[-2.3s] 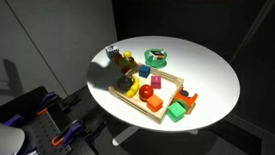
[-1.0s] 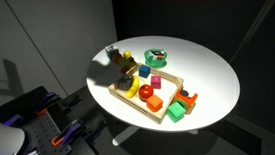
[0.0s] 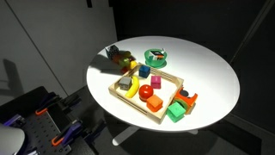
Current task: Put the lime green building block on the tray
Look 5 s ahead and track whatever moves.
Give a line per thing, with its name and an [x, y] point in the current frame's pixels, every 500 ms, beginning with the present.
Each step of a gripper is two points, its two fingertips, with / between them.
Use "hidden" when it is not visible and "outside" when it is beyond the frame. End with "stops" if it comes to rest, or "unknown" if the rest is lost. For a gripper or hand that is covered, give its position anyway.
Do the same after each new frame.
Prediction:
gripper: [111, 7]/[91, 8] [114, 14]/[97, 14] [116, 25]/[102, 25] [119, 36]/[107, 34] [122, 35]/[110, 33] [122, 35]/[110, 34] [122, 42]/[110, 40] [124, 48]/[112, 46] [123, 56]/[112, 53] [123, 61]/[113, 58] [123, 63]/[114, 60]

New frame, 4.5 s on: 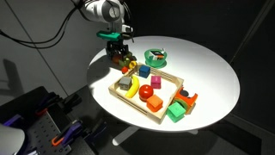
lime green block: [124, 62] [124, 62] [124, 62] [124, 62] [123, 62] [125, 60] [127, 56] [132, 56] [139, 58] [145, 59] [151, 63]
gripper: [123, 61]/[113, 58] [123, 63]/[114, 60] [124, 63]/[115, 59] [127, 62]/[118, 59] [127, 63]/[121, 61] [127, 61]/[123, 59] [129, 56]/[124, 54] [135, 55]/[130, 53] [141, 58]/[137, 56] [147, 60]/[142, 57] [154, 64]/[149, 60]

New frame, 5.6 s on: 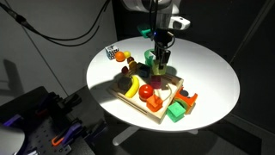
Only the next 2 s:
lime green block: [159, 68] [161, 86] [161, 90] stops
gripper: [160, 69]/[157, 64] [163, 68]/[158, 59] [155, 60]/[147, 52] [147, 55]/[137, 48] [139, 47]/[128, 42]

